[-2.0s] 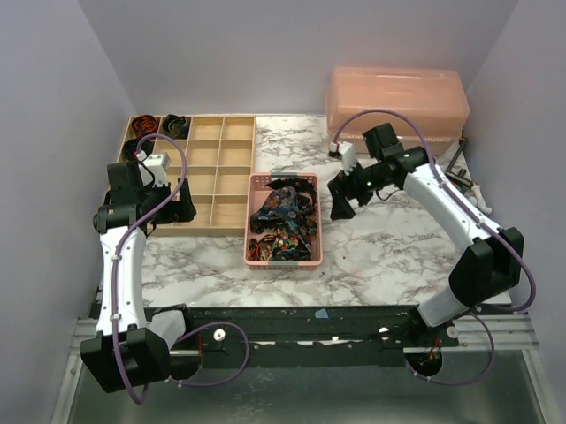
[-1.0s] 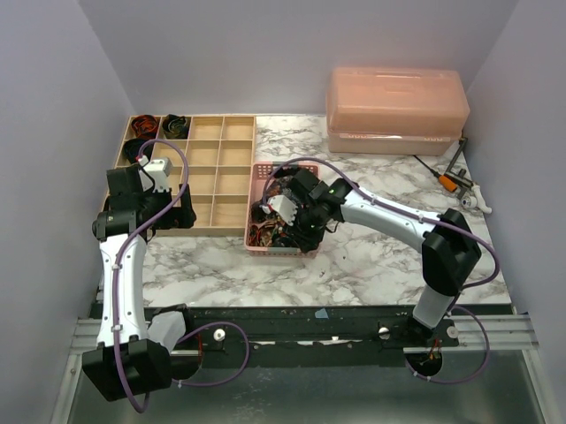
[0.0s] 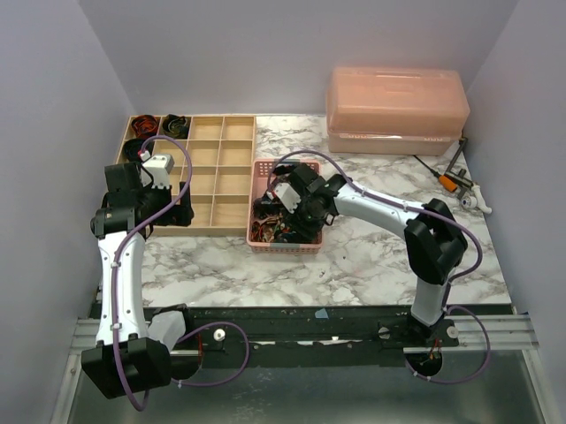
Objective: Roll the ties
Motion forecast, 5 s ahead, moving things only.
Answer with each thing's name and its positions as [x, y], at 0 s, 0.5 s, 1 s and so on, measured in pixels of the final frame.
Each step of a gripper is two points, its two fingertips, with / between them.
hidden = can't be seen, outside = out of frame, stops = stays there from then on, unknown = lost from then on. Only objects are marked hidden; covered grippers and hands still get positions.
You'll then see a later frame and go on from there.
blue floral tie: [285, 207] [290, 196] [297, 182] [312, 148] [327, 115] [350, 113] [353, 132] [340, 150] [367, 193] [368, 202] [351, 186]
pink plastic basket: [286, 206] [286, 206] [287, 207] [287, 206] [287, 206] [288, 203] [301, 172] [301, 174] [301, 174] [296, 174] [285, 172]
black and orange floral tie: [279, 216] [282, 217] [285, 216] [288, 208] [291, 199] [294, 193] [306, 165] [301, 168] [302, 168] [299, 167] [285, 164]
robot's left gripper: [161, 209]/[194, 212] [161, 206]/[193, 210] [163, 195]/[195, 200] [168, 181]/[199, 187] [232, 201]/[245, 230] [279, 259]/[280, 284] [269, 193]/[286, 211] [274, 182]/[288, 207] [252, 183]/[270, 207] [221, 177]/[245, 199] [212, 183]/[237, 204]
robot's right gripper: [305, 239]/[311, 228] [310, 223]/[310, 223] [307, 163]/[307, 163] [314, 94]/[314, 94] [341, 57]/[341, 57] [372, 65]/[372, 65] [372, 88]/[372, 88] [370, 109]/[370, 109] [388, 175]/[388, 175] [351, 184]/[351, 184] [324, 162]/[324, 162]

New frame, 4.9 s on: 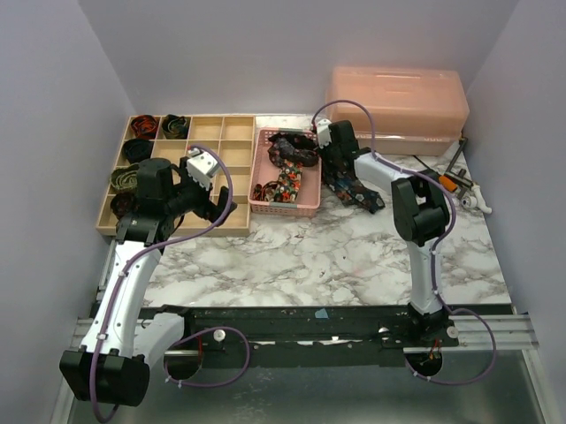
blue floral tie: [351, 186] [349, 185] [332, 184] [315, 182] [315, 211] [322, 232] [330, 228] [340, 221] [373, 232] [382, 252] [379, 250]
pink plastic basket: [286, 172] [285, 172] [286, 161] [288, 149] [288, 145] stops
black and orange floral tie: [286, 164] [285, 164] [286, 154] [287, 144] stops
robot's left gripper: [212, 183]/[237, 204] [255, 215]/[265, 243] [275, 188]/[287, 209] [247, 159]/[267, 174] [240, 183]/[258, 203] [256, 211]/[268, 235] [228, 194]/[247, 214] [260, 215]/[267, 244] [281, 224]/[283, 251] [282, 223]/[283, 249] [285, 230]/[283, 253]
robot's right gripper: [326, 163]/[326, 163] [332, 170]/[332, 170] [360, 154]/[360, 154] [322, 127]/[322, 127] [377, 242]/[394, 225] [340, 216]/[348, 204] [311, 235]/[316, 224] [333, 189]/[333, 189] [423, 203]/[423, 203] [448, 209]/[466, 205] [421, 256]/[438, 249]

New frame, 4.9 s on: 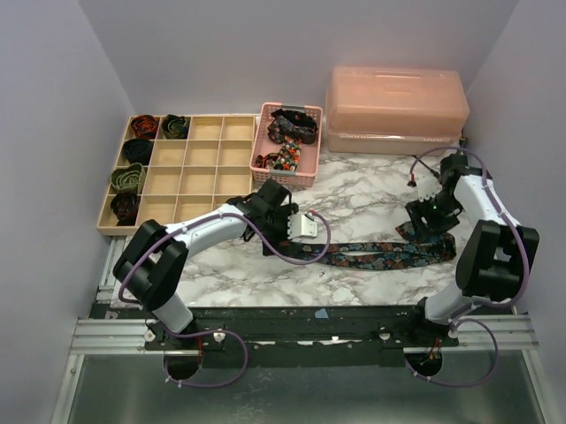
blue floral tie: [382, 252] [367, 241] [356, 250] [352, 255] [352, 255] [353, 256] [362, 258] stops
robot's left gripper: [285, 226]/[284, 252] [275, 240]/[275, 245] [252, 241]/[252, 244] [240, 248]/[242, 265] [243, 239]/[246, 264] [243, 241]/[246, 263] [239, 238]/[244, 262] [241, 242]/[246, 266] [235, 238]/[242, 262] [241, 233]/[246, 256] [242, 251]/[242, 255]
robot's right gripper: [419, 243]/[437, 236] [425, 250]/[425, 250] [399, 233]/[400, 233] [400, 213]/[414, 208] [384, 227]/[395, 219] [425, 209]/[426, 208] [451, 236]/[472, 231] [413, 226]/[425, 224] [437, 228]/[443, 227] [444, 246]/[456, 245] [438, 255]/[448, 255]

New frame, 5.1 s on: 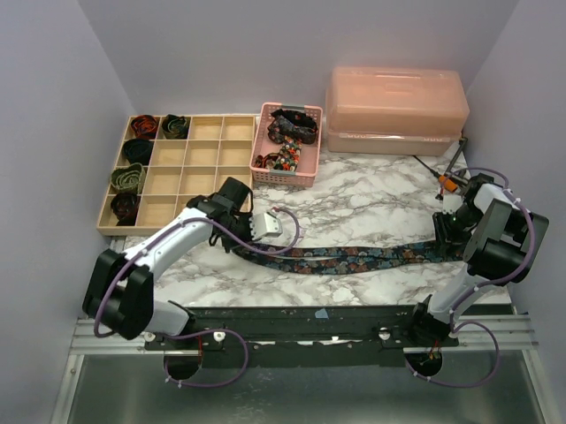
robot's left gripper: [244, 246]/[244, 248] [229, 271]/[229, 279] [229, 215]/[244, 243] [226, 223]/[245, 226] [227, 230]/[241, 224] [211, 211]/[226, 202] [191, 199]/[207, 191] [171, 199]/[189, 188] [163, 197]/[182, 185] [163, 200]/[183, 189] [163, 203]/[183, 192]
robot's right gripper: [438, 255]/[448, 255] [438, 255]/[449, 255] [395, 221]/[411, 204] [342, 269]/[346, 246] [339, 266]/[340, 256] [339, 255]/[344, 232] [274, 212]/[285, 189] [223, 259]/[230, 240] [211, 265]/[225, 251] [204, 275]/[216, 262] [206, 284]/[218, 271]

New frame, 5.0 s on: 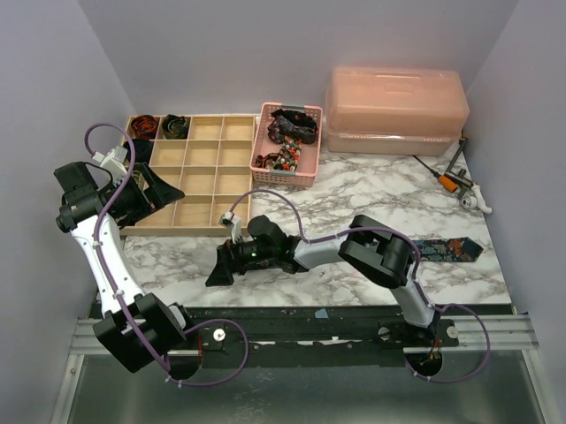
blue floral tie: [364, 252] [364, 251] [363, 251] [363, 251] [363, 251] [364, 251] [364, 251] [364, 252] [364, 252] [368, 250] [387, 241]
robot's left gripper: [163, 203]/[183, 192] [162, 206]/[184, 195] [162, 206]/[184, 197] [162, 206]/[184, 198] [162, 206]/[184, 197] [162, 207]/[184, 198] [161, 205]/[183, 197] [184, 198]/[208, 213] [242, 239]/[243, 266] [250, 252]/[249, 267] [275, 242]/[274, 248]
robot's right gripper: [206, 284]/[217, 270] [206, 285]/[217, 273] [216, 280]/[227, 271] [222, 276]/[231, 269] [239, 274]/[248, 267] [244, 261]/[250, 253] [261, 272]/[269, 266] [285, 237]/[288, 218] [384, 247]/[396, 229] [400, 264]/[409, 242] [426, 253]/[435, 233]

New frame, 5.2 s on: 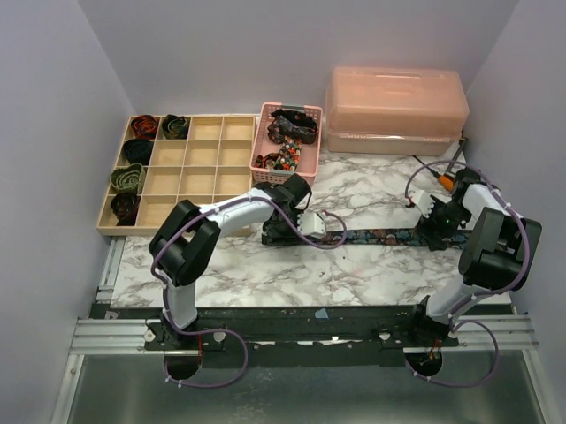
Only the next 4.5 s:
robot's left gripper: [280, 233]/[279, 245] [258, 167]/[277, 194] [257, 217]/[278, 226] [261, 237]/[279, 237] [261, 239]/[274, 238] [263, 241]/[272, 241] [271, 237]/[272, 237] [290, 232]/[291, 232] [297, 227]/[298, 227] [307, 234]/[313, 235]
robot's right gripper: [430, 248]/[440, 228] [427, 154]/[452, 137] [384, 155]/[396, 165] [328, 213]/[342, 219] [313, 229]/[321, 231] [296, 236]/[296, 236] [293, 237]/[293, 237] [291, 235]/[291, 235] [308, 225]/[312, 226] [315, 229]/[325, 234]

